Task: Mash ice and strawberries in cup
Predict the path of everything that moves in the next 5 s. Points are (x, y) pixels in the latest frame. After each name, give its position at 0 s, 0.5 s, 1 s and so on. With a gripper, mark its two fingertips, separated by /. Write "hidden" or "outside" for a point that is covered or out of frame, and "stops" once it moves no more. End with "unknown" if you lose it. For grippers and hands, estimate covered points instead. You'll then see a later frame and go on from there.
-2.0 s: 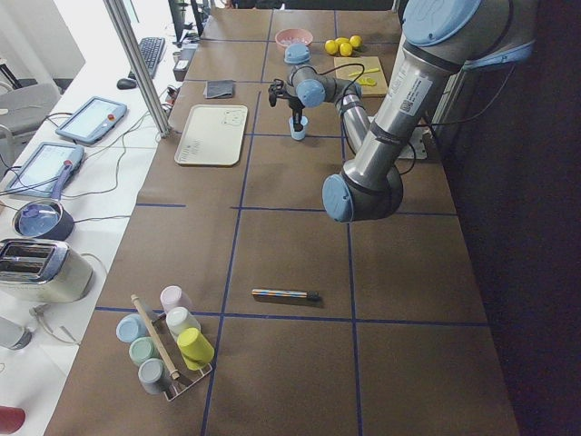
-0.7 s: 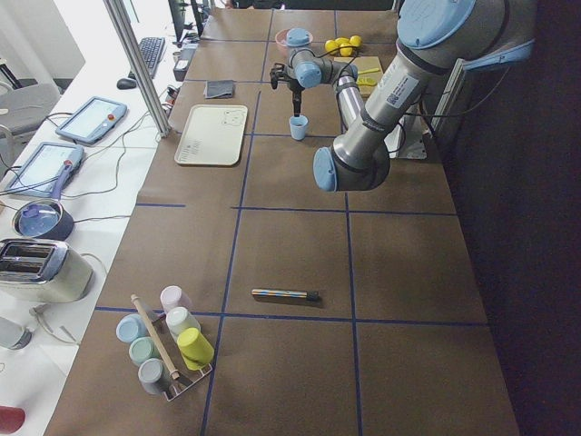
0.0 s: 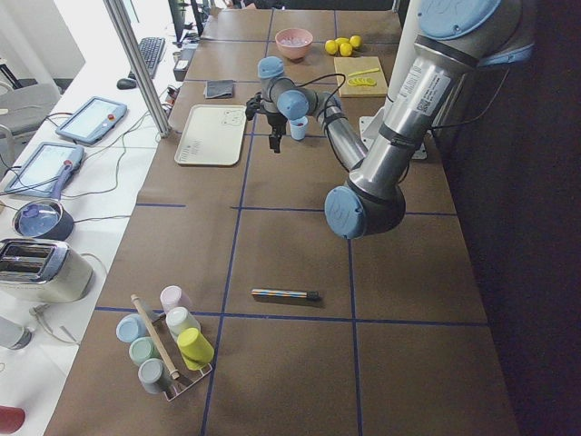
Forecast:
steel muddler with black tip: (286, 295) (286, 295) (286, 295) (286, 295) (286, 295) (286, 295) (284, 291) (281, 284) (277, 255) (271, 193) (265, 132)
robot's left gripper: (277, 154)/(283, 137) (256, 208)/(266, 187) (261, 261)/(271, 234) (259, 284)/(266, 256) (263, 297)/(269, 270) (266, 305)/(272, 279) (266, 304)/(271, 283) (267, 296)/(269, 288) (254, 257)/(257, 249) (233, 182)/(238, 176) (258, 133)/(264, 129)

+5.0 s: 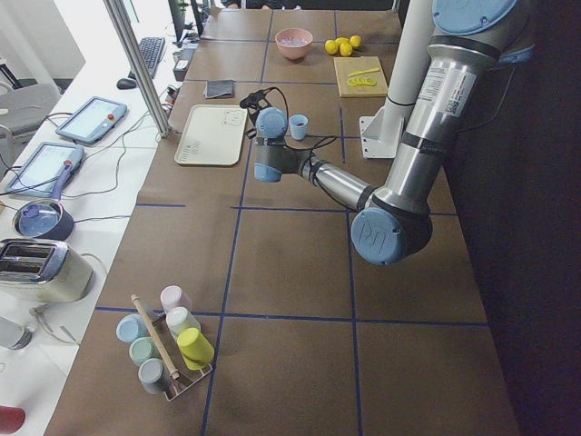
steel muddler with black tip: (264, 126) hidden hidden hidden hidden (301, 105) (301, 105) (301, 105) (299, 99) (294, 87) (289, 90)
robot's left gripper: (259, 130)/(266, 126) (275, 92)/(282, 89) (291, 67)/(298, 66) (297, 74)/(304, 73) (296, 84)/(303, 84) (301, 90)/(308, 90) (301, 93)/(308, 92) (301, 93)/(307, 92) (294, 84)/(300, 83) (288, 71)/(295, 70) (285, 71)/(292, 71)

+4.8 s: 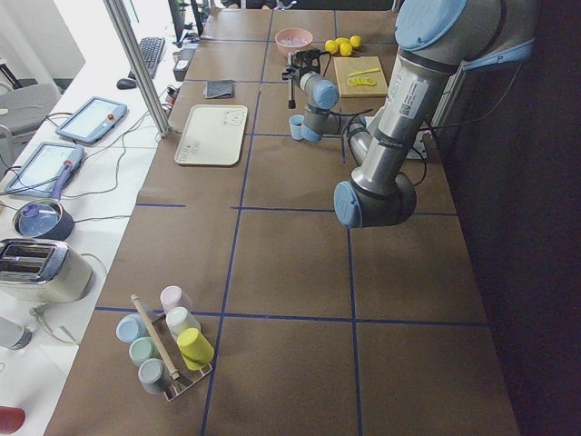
steel muddler with black tip: (291, 81) (286, 101) (279, 127) (270, 171) (263, 215) (272, 245) (280, 273) (281, 282) (282, 291) (283, 301) (283, 301)
robot's left gripper: (287, 68)/(294, 67) (281, 80)/(288, 80) (271, 114)/(277, 113) (257, 161)/(263, 159) (245, 210)/(251, 207) (250, 259)/(253, 253) (262, 278)/(263, 271) (265, 296)/(266, 288) (265, 299)/(267, 292) (264, 300)/(267, 286) (267, 291)/(272, 267)

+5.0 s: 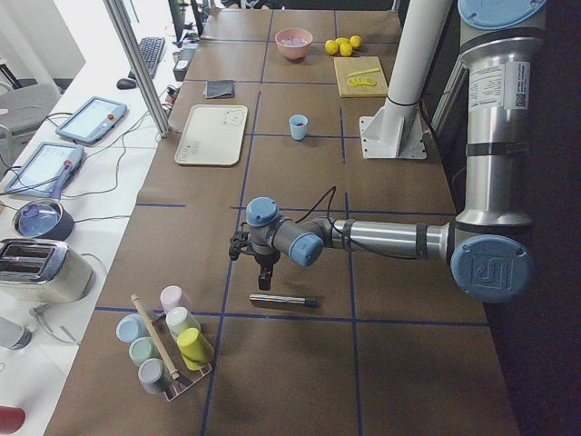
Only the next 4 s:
robot's left gripper: (267, 290)/(272, 266) (256, 299)/(265, 272) (261, 325)/(269, 292) (266, 327)/(272, 292) (268, 331)/(274, 296) (280, 337)/(285, 302) (285, 341)/(289, 306) stops

